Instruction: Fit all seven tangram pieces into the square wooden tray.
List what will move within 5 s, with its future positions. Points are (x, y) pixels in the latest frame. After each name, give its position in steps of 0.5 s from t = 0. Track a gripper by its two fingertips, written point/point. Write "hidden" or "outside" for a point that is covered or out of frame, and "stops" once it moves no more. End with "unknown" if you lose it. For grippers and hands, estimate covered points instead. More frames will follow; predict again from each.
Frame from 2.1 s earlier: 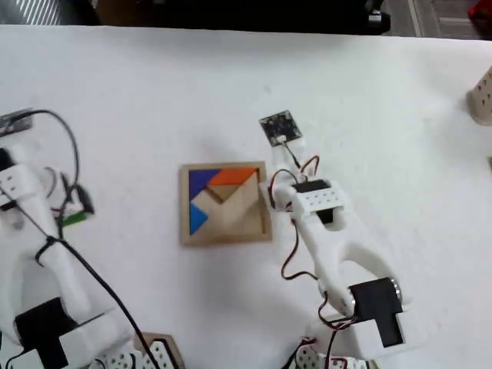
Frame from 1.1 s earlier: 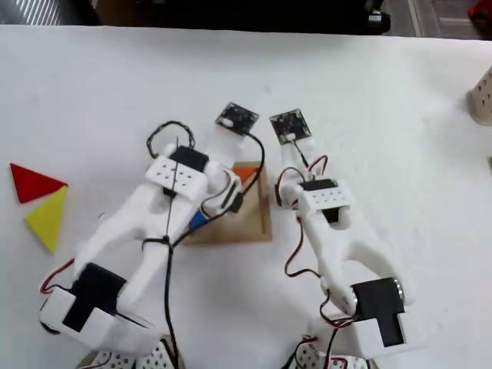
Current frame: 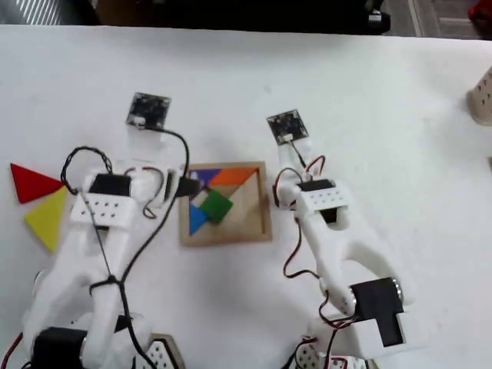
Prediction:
green square piece: (216, 207) (216, 207) (215, 207) (215, 207) (215, 208) (215, 209) (212, 210) (210, 211) (210, 210) (206, 206) (206, 205)
left gripper: (158, 184)/(198, 188) (131, 180)/(163, 179) (104, 176)/(127, 170) (83, 172)/(98, 163) stops
right gripper: (277, 190)/(286, 187) (258, 194)/(266, 190) (238, 198)/(247, 193) (224, 201)/(232, 195) (220, 204)/(228, 197) (222, 204)/(231, 197) (210, 210)/(218, 203) (212, 216)/(220, 209) (216, 222)/(225, 214) (210, 220)/(218, 212) (209, 220)/(217, 212)

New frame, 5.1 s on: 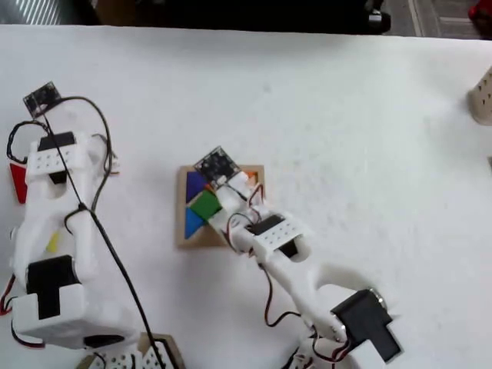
left gripper: (83, 172)/(98, 163) (83, 172)/(98, 163) (82, 173)/(97, 164) (81, 173)/(96, 164) (80, 174)/(95, 165) (73, 177)/(89, 168) (59, 182)/(76, 175) (45, 183)/(58, 175) (32, 184)/(41, 176) (35, 195)/(45, 188) (17, 179)/(26, 169)
right gripper: (209, 221)/(218, 213) (194, 236)/(203, 228) (202, 228)/(211, 221) (208, 220)/(216, 213) (219, 208)/(227, 201) (234, 199)/(243, 192) stops

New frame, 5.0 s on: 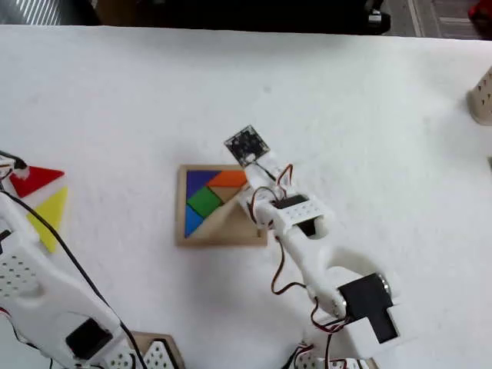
large red triangle: (32, 178) (32, 178) (32, 178) (32, 178) (25, 183) (21, 186) (21, 186) (21, 186) (20, 186) (24, 179) (34, 160)
left gripper: (17, 179)/(26, 169) (21, 172)/(31, 160) (26, 168)/(38, 156) (28, 173)/(42, 161) (27, 176)/(38, 167) (25, 176)/(42, 163) (17, 180)/(34, 165) (13, 183)/(30, 166) (13, 183)/(28, 169) (15, 176)/(28, 165) (22, 159)/(33, 148)

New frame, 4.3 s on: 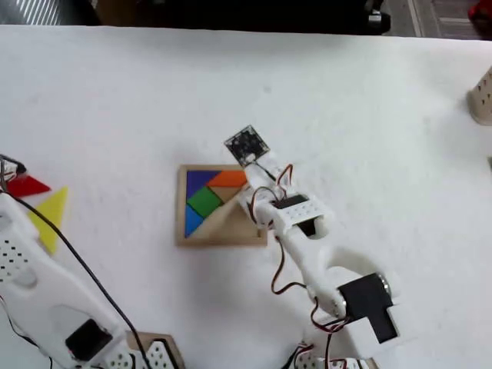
large red triangle: (20, 186) (30, 168) (40, 149) (49, 135) (55, 135) (66, 147) (80, 167) (88, 188) (91, 202) (91, 206) (90, 208)
left gripper: (13, 183)/(25, 171) (19, 166)/(31, 155) (25, 149)/(36, 138) (33, 134)/(44, 124) (49, 130)/(59, 118) (66, 138)/(78, 128) (83, 155)/(98, 147) (85, 173)/(103, 167) (79, 189)/(99, 184) (77, 199)/(99, 196) (76, 206)/(102, 205)

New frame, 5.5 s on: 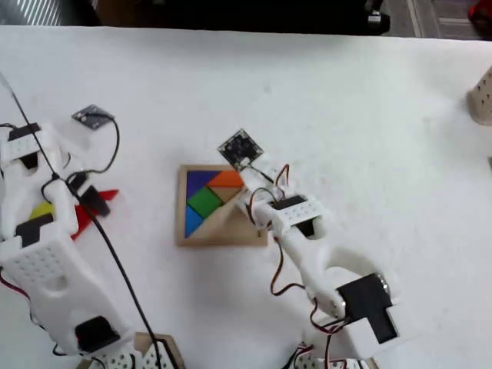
left gripper: (76, 214)/(105, 214) (76, 214)/(104, 214) (74, 217)/(101, 219) (70, 222)/(96, 226) (67, 226)/(93, 231) (69, 223)/(94, 230) (71, 221)/(96, 229) (73, 217)/(98, 225) (76, 210)/(101, 213) (78, 206)/(102, 205) (79, 205)/(106, 206)

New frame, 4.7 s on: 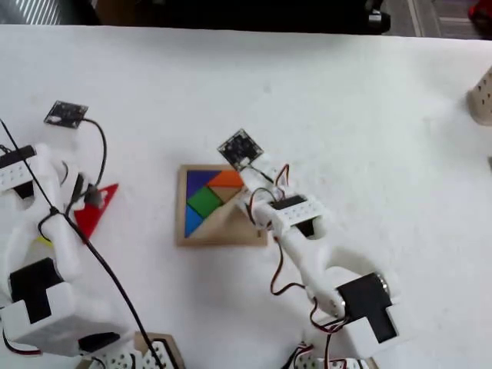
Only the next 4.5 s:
large red triangle: (92, 211) (91, 211) (91, 210) (92, 210) (94, 217) (95, 220) (94, 221) (90, 223) (87, 225) (85, 226)
left gripper: (78, 205)/(102, 204) (80, 205)/(109, 208) (81, 204)/(115, 210) (81, 202)/(115, 208) (81, 211)/(116, 215) (79, 216)/(111, 216) (78, 216)/(109, 213) (78, 218)/(104, 215) (76, 219)/(101, 216) (73, 223)/(102, 217)

